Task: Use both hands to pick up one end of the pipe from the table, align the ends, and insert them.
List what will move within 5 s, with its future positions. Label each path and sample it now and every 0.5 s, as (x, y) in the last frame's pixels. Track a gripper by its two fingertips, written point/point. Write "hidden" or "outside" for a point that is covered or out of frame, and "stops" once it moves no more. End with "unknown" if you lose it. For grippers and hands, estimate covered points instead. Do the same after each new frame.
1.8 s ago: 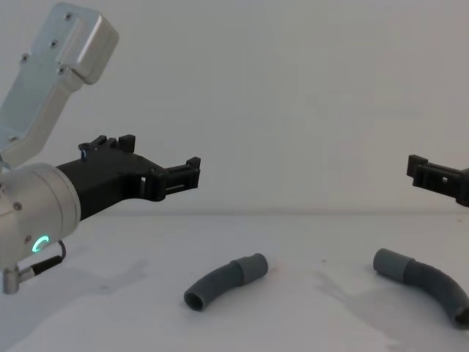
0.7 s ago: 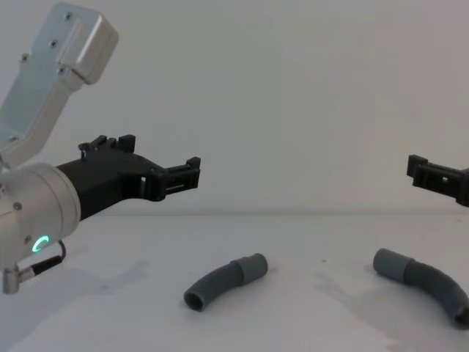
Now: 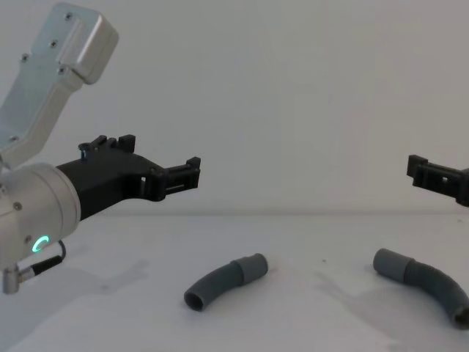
left gripper: (195, 165)/(130, 142) (195, 165)/(130, 142) (200, 173)/(137, 149) (209, 186)/(148, 160) (226, 216)/(172, 187) (235, 238)/(186, 210) (246, 252)/(196, 225) (254, 265)/(204, 238) (256, 274)/(210, 244) (265, 279)/(220, 249) (273, 286)/(227, 257)

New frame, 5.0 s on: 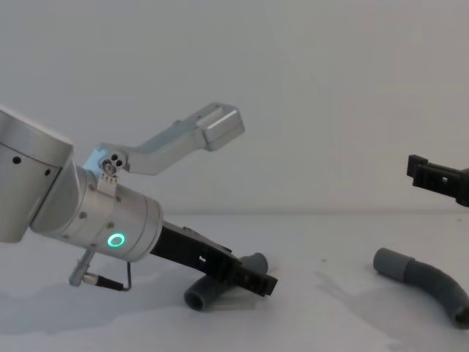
left gripper: (273, 286)/(227, 257) (268, 286)/(233, 262) (263, 286)/(239, 267) (259, 285)/(245, 272) stops
right gripper: (412, 165)/(468, 155) (412, 165)/(468, 155) (412, 165)/(468, 155) (412, 165)/(468, 155) (399, 186)/(465, 174) (398, 230)/(462, 217) (402, 249)/(464, 235) (406, 267)/(466, 253) (407, 279)/(467, 264) (407, 288)/(466, 274) (413, 290)/(460, 277)

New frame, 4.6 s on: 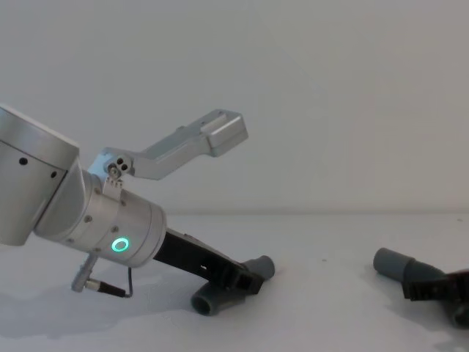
gray hose with white connector: (234, 283) (234, 283) (234, 283) (234, 283) (235, 266) (239, 246) (252, 223) (263, 217) (268, 222) (274, 227) (282, 231)
gray hose with open socket: (428, 280) (429, 280) (430, 280) (432, 279) (426, 266) (420, 251) (431, 241) (452, 246) (461, 265) (467, 273) (465, 269)
left gripper: (259, 285)/(245, 272) (259, 285)/(245, 272) (259, 285)/(245, 272) (259, 285)/(245, 272) (260, 271)/(247, 258) (262, 253)/(250, 241) (274, 233)/(264, 220) (282, 229)/(273, 211) (286, 236)/(278, 215) (290, 242)/(283, 219) (299, 247)/(291, 222)
right gripper: (407, 290)/(466, 276) (415, 290)/(459, 277) (422, 289)/(451, 278) (429, 289)/(443, 279) (422, 275)/(438, 265) (415, 260)/(432, 250) (429, 250)/(445, 239) (456, 257)/(468, 242) outside outside outside

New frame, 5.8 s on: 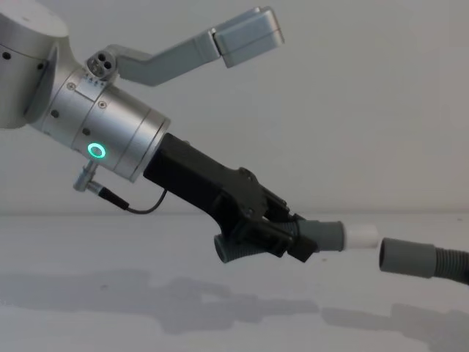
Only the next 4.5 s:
gray hose with white connector: (295, 238) (288, 246) (293, 251) (298, 256) (302, 262) (304, 264) (308, 264) (310, 266) (309, 268) (309, 270)
left gripper: (310, 254)/(302, 229) (303, 262)/(296, 237) (307, 267)/(300, 242) (312, 272)/(304, 247) (316, 278)/(308, 252) (318, 280)/(309, 254) (322, 279)/(313, 254) (324, 280)/(315, 255) (323, 283)/(315, 258) (323, 286)/(315, 260)

